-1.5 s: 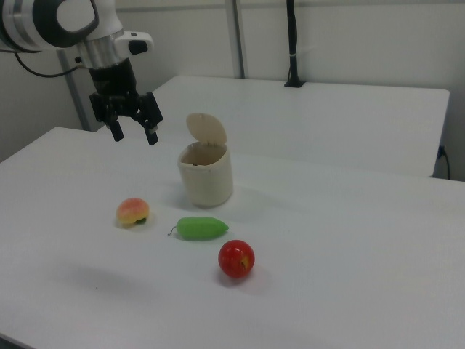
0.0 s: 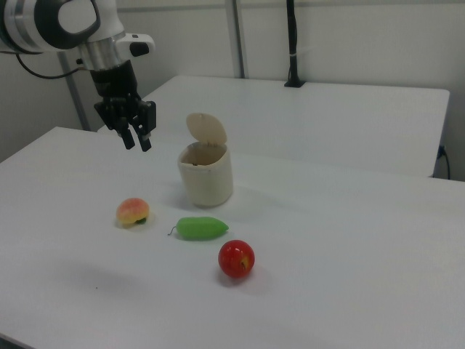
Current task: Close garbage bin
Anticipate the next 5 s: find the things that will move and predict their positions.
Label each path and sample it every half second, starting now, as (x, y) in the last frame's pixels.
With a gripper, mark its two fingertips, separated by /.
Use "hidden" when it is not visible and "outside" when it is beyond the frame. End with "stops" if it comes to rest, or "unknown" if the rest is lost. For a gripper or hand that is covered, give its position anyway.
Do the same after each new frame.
cream garbage bin lid: (206, 129) (206, 129) (206, 129) (206, 129) (206, 129) (206, 129) (206, 132) (204, 141) (203, 146) stops
gripper: (150, 149)/(133, 147) (142, 150)/(142, 150) (167, 131)/(167, 131) (196, 108)/(196, 108) (211, 94)/(211, 94) (213, 103)/(213, 103) (209, 109)/(209, 109) (206, 130)/(205, 130) (198, 152)/(198, 152) (198, 160)/(198, 160) (199, 156)/(199, 156)

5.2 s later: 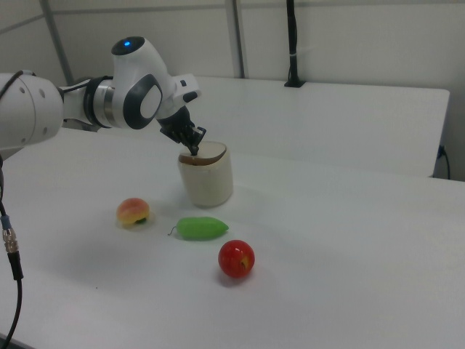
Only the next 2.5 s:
gripper: (198, 152)/(198, 152) (195, 156)/(195, 156) (195, 159)/(195, 159) (196, 158)/(196, 158) (188, 143)/(187, 143) (151, 150)/(150, 150)

